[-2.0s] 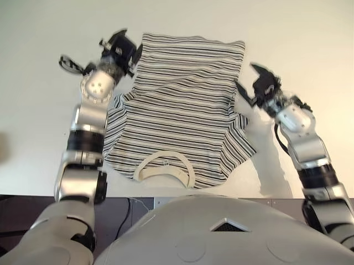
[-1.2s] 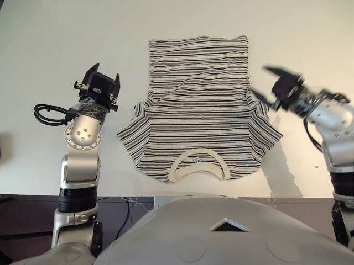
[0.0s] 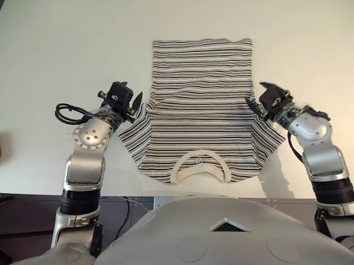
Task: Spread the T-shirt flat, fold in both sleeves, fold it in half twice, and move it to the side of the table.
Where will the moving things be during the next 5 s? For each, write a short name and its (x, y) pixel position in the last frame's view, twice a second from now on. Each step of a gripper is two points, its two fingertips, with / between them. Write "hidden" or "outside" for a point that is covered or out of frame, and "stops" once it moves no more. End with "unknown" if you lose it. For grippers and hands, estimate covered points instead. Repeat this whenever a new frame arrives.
left gripper: (127, 82)/(142, 92) (117, 84)/(132, 95) (101, 74)/(119, 82) (151, 127)/(161, 139) (138, 114)/(148, 127) (90, 70)/(101, 86) (111, 100)/(115, 116) (125, 120)/(124, 131) (130, 118)/(129, 123) (148, 112)/(146, 117) (165, 122)/(166, 127)
right gripper: (259, 82)/(245, 98) (267, 75)/(253, 92) (286, 60)/(268, 77) (259, 131)/(252, 149) (266, 113)/(255, 133) (277, 82)/(258, 95) (282, 76)/(262, 88) (284, 73)/(263, 84) (281, 75)/(260, 85) (280, 72)/(260, 83) (278, 67)/(259, 80)

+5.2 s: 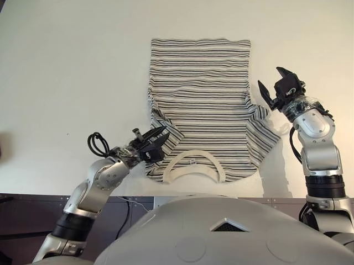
left gripper: (166, 126)/(170, 132) (143, 89)/(153, 102) (126, 90)/(139, 100) (110, 91)/(126, 98) (94, 92)/(112, 96) (102, 96)/(118, 100) (99, 106)/(115, 109) (101, 103)/(116, 108) (112, 121)/(124, 131) (140, 144)/(141, 161) (156, 159)/(152, 173)
right gripper: (277, 67)/(258, 80) (292, 67)/(272, 79) (286, 87)/(272, 101) (280, 107)/(273, 123) (274, 126)/(273, 145) (270, 135)/(271, 142) (268, 131)/(273, 136) (239, 126)/(243, 132) (244, 141)/(247, 155) (245, 150)/(249, 170) (234, 155)/(239, 172)

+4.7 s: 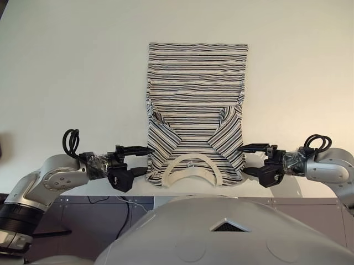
striped T-shirt: (196, 114) (196, 114) (200, 102) (205, 89) (209, 77) (212, 75) (213, 74) (213, 73) (212, 76) (209, 81) (209, 91)
left gripper: (155, 150)/(150, 170) (157, 165)/(154, 176) (160, 122)/(158, 130) (163, 79)/(163, 85) (166, 36)/(167, 40) (169, 42)/(169, 45) (151, 36)/(156, 38) (119, 23)/(132, 22) (119, 35)/(131, 35) (120, 41)/(131, 41) (122, 48)/(133, 49)
right gripper: (237, 149)/(241, 170) (232, 160)/(237, 173) (240, 124)/(244, 134) (249, 88)/(250, 96) (257, 52)/(257, 57) (251, 52)/(250, 57) (256, 43)/(250, 50) (269, 29)/(255, 40) (267, 42)/(258, 61) (266, 47)/(256, 68) (261, 67)/(254, 90)

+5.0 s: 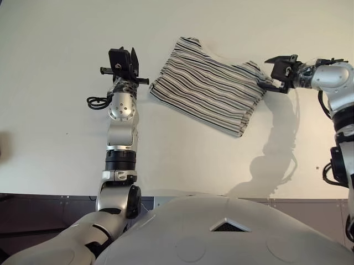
striped T-shirt: (210, 88) (193, 123) (198, 120) (198, 120) (198, 120) (198, 120) (197, 120) (202, 115) (206, 102) (218, 93) (263, 81)
left gripper: (122, 46)/(133, 47) (118, 73)/(129, 75) (120, 90)/(129, 95) (146, 143)/(146, 156) (167, 150)/(165, 162) (171, 153)/(167, 163) (167, 156)/(165, 160) (171, 131)/(171, 137) (173, 79)/(175, 86) (168, 65)/(171, 71) (153, 53)/(158, 56)
right gripper: (264, 62)/(257, 84) (206, 142)/(205, 163) (225, 139)/(224, 160) (248, 141)/(248, 161) (230, 142)/(235, 161) (225, 146)/(232, 163) (223, 156)/(229, 161) (234, 138)/(237, 145) (247, 89)/(246, 96) (249, 74)/(247, 82) (279, 70)/(274, 78)

